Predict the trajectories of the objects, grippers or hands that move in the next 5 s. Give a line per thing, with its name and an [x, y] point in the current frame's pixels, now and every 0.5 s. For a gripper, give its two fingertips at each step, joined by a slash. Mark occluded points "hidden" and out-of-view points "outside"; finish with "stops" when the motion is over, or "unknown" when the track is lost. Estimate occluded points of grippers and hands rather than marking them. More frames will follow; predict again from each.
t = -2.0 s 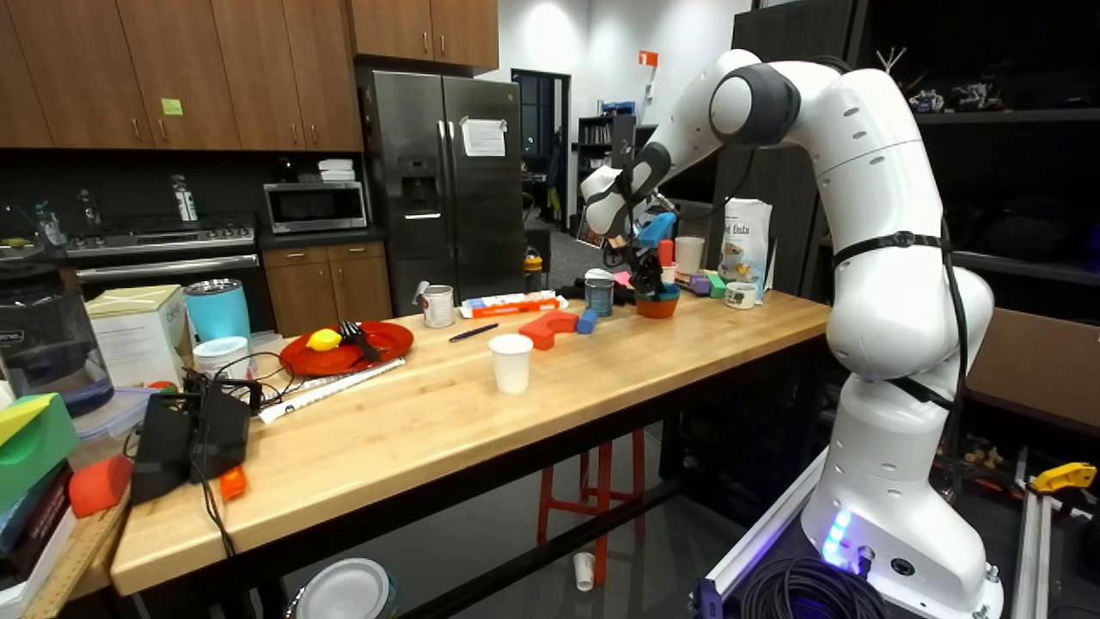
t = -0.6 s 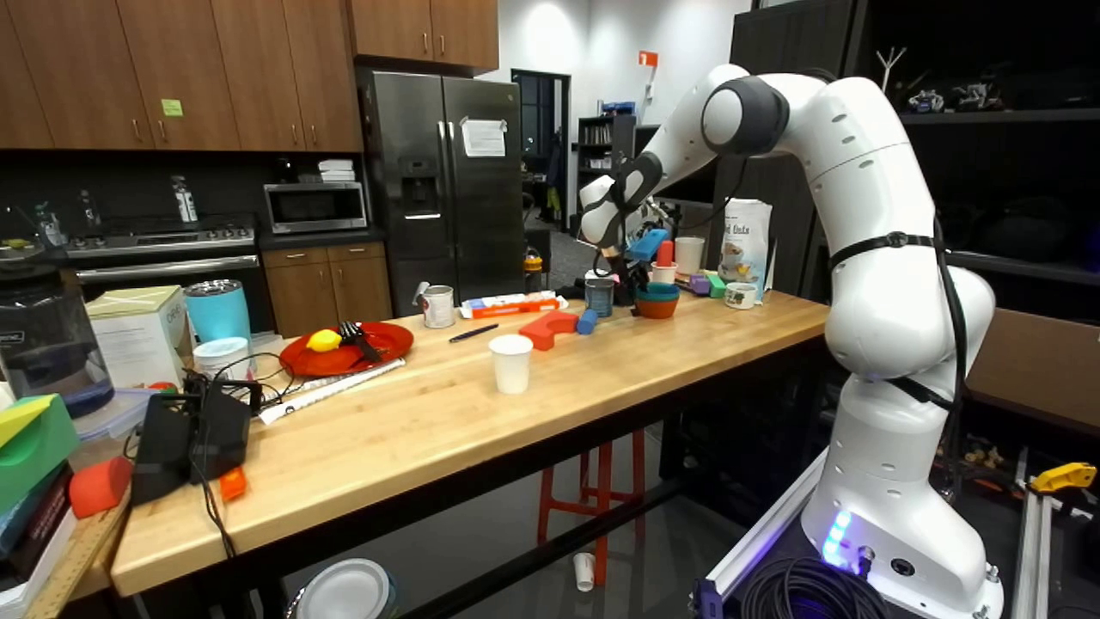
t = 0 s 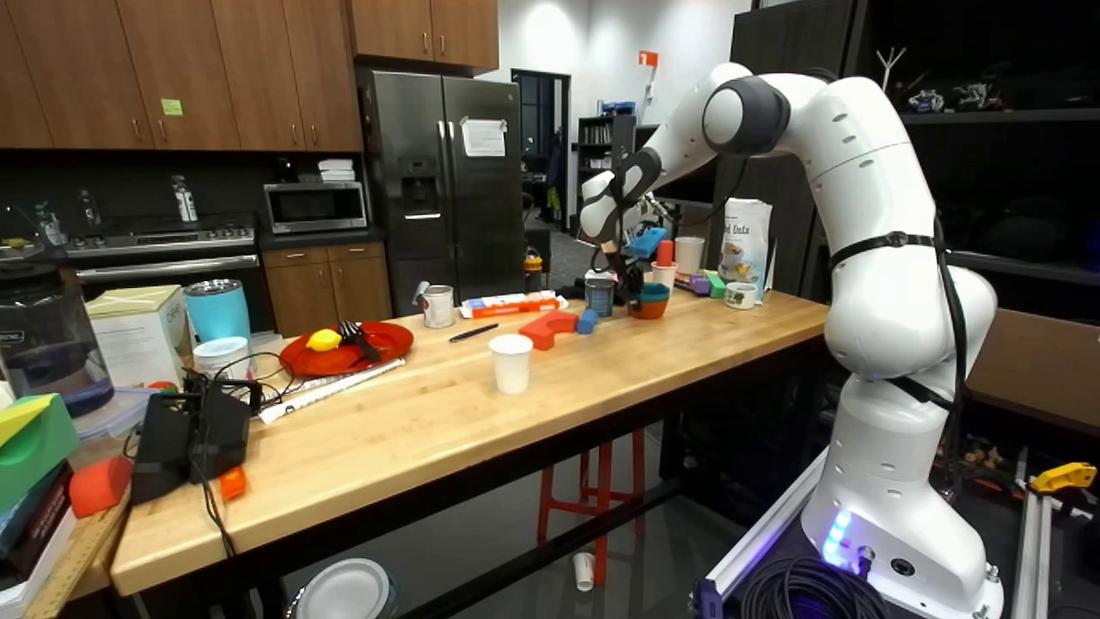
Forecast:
orange bowl: [648, 306] [640, 304] [627, 299] [617, 315] [605, 328] [595, 336] [603, 344] stops
teal bowl: [648, 296] [640, 294] [627, 287] [617, 303] [604, 317] [592, 329] [603, 332] stops
gripper: [641, 308]/[639, 310] [636, 305]/[634, 307] [622, 300]/[621, 302] [609, 306]/[607, 309] [596, 340]/[594, 343] [590, 353]/[582, 364] [597, 347]/[581, 365] [608, 336]/[582, 365] [609, 337]/[582, 365] [609, 336]/[582, 364] [618, 285]/[594, 317]

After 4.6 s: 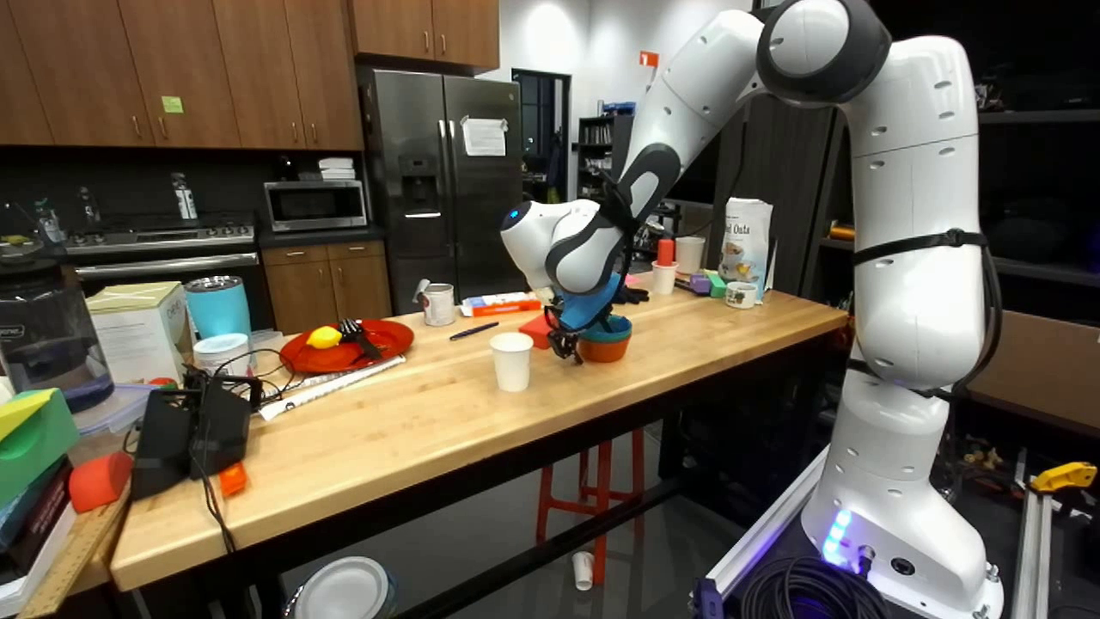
gripper: [607, 333]/[581, 361] [623, 271]/[599, 304] [641, 240]/[614, 277] [631, 238]/[604, 278] [617, 253]/[587, 293] [628, 277]/[594, 315] [638, 304]/[602, 339] [639, 315]/[601, 350] [640, 316]/[602, 351] [624, 257]/[587, 295] [586, 234]/[547, 274]

